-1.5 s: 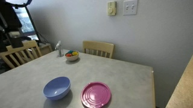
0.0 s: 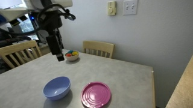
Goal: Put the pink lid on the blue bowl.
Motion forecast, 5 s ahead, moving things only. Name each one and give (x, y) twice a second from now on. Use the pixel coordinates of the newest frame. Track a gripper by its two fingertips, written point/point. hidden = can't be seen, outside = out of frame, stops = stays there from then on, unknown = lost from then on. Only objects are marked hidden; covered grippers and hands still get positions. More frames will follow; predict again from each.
pink lid: (96, 95) (96, 95) (96, 95) (96, 95) (96, 95) (96, 95) (96, 95) (96, 95) (96, 94) (97, 93) (101, 93)
black robot gripper: (62, 61)/(60, 55) (71, 66)/(70, 60) (81, 72)/(80, 66) (88, 78)/(85, 71) (89, 85)/(84, 76) (91, 89)/(85, 80) (94, 89)/(89, 80) (97, 88)/(92, 80) (97, 89)/(94, 82) (96, 87)/(94, 83) (95, 85)/(94, 83)

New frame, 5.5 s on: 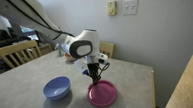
pink lid: (102, 93) (101, 88) (93, 82) (84, 82) (75, 82) (68, 81) (66, 82) (65, 80) (61, 78) (53, 81) (44, 85)
blue bowl: (57, 88) (57, 88) (57, 88) (57, 88) (57, 88) (54, 87) (51, 86) (47, 87) (44, 88) stops
black robot gripper: (95, 84)/(95, 83) (94, 80)/(93, 79) (87, 76)/(86, 74) (79, 76)/(79, 74) (72, 76)/(71, 74) (66, 76)/(66, 74) (64, 75)/(64, 74) (64, 72)/(64, 71) (61, 70)/(61, 69) (54, 73)/(55, 71) (48, 75)/(49, 74)

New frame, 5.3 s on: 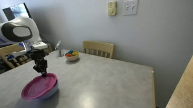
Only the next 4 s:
pink lid: (39, 86) (38, 86) (40, 82) (40, 84) (41, 85) stops
black robot gripper: (44, 77)/(45, 75) (44, 76)/(44, 75) (44, 73)/(45, 72) (44, 75)/(45, 73) (45, 75)/(46, 73) (46, 75)/(48, 72) (45, 73)/(50, 68) (44, 67)/(48, 61) (44, 62)/(47, 56)

